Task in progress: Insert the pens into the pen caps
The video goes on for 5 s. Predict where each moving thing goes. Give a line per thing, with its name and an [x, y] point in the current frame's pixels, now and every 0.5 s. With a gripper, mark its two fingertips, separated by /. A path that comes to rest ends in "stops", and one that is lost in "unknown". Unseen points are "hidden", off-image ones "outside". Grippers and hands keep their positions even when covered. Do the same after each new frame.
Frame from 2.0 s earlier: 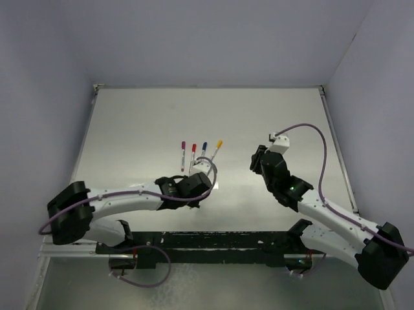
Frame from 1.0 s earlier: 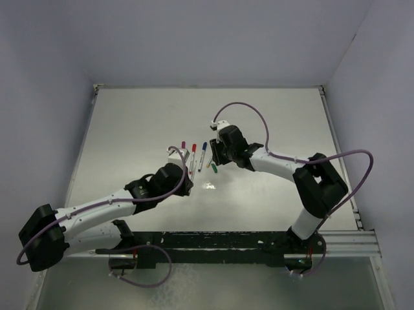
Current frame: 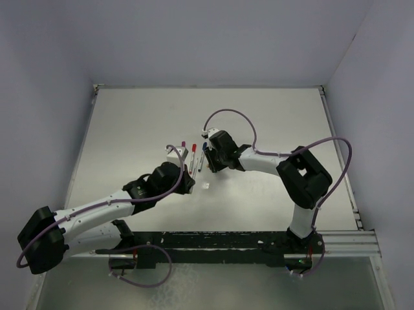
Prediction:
white pen with green tip: [195, 176] [193, 177] [193, 176] [198, 175] [212, 169] [231, 164] [237, 162] stops
robot's left gripper: [194, 181]/[194, 181] [193, 182]/[193, 182] [193, 182]/[193, 182] [195, 180]/[195, 180] [212, 176]/[212, 176] [228, 168]/[228, 168] [235, 169]/[235, 169] stops
robot's right gripper: [211, 167]/[216, 164] [212, 166]/[216, 164] [214, 166]/[216, 165] [222, 166]/[222, 166] [237, 139]/[237, 139] [244, 132]/[244, 132] [247, 132]/[247, 132] [248, 133]/[248, 133] [247, 133]/[247, 133] [246, 135]/[246, 135] [244, 136]/[244, 136]

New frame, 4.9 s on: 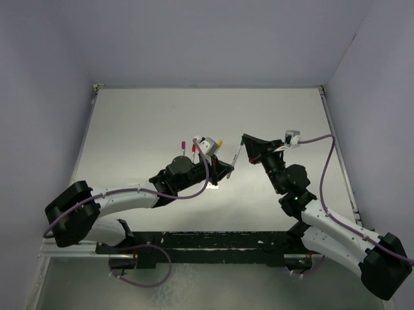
white pen with green tip: [235, 160] [232, 161] [230, 161] [228, 162] [225, 162] [222, 161] [219, 160] [221, 154] [223, 154] [222, 159] [227, 160]
green pen cap: [243, 141] [238, 144] [233, 146] [231, 147] [227, 147] [225, 147] [223, 144] [225, 138] [228, 136] hidden [234, 149]
robot's left gripper: [233, 167]/[233, 167] [232, 166]/[232, 166] [230, 164]/[230, 164] [227, 164]/[227, 164] [224, 164]/[224, 164] [221, 163]/[221, 163] [220, 152]/[220, 152] [220, 160]/[220, 160] [220, 160]/[220, 160] [221, 161]/[222, 161] [219, 159]/[227, 161]
robot's right gripper: [244, 136]/[244, 136] [239, 140]/[239, 140] [234, 142]/[234, 142] [232, 145]/[232, 145] [227, 146]/[227, 146] [223, 145]/[223, 145] [222, 150]/[231, 148] [249, 137]/[264, 137] [251, 144]/[266, 144] stops

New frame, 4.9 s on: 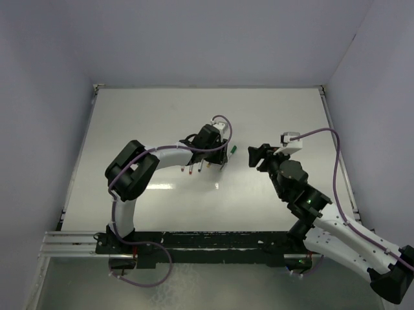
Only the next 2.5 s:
robot's left gripper: [219, 159]/[227, 161] [222, 152]/[231, 155] [200, 145]/[218, 151] [157, 149]/[179, 151] [139, 159]/[162, 156] [135, 162]/[159, 157]
robot's right gripper: [250, 147]/[264, 147] [251, 146]/[266, 147] [261, 150]/[283, 155] [291, 156]/[312, 169] [293, 162]/[315, 175] [294, 162]/[315, 176]

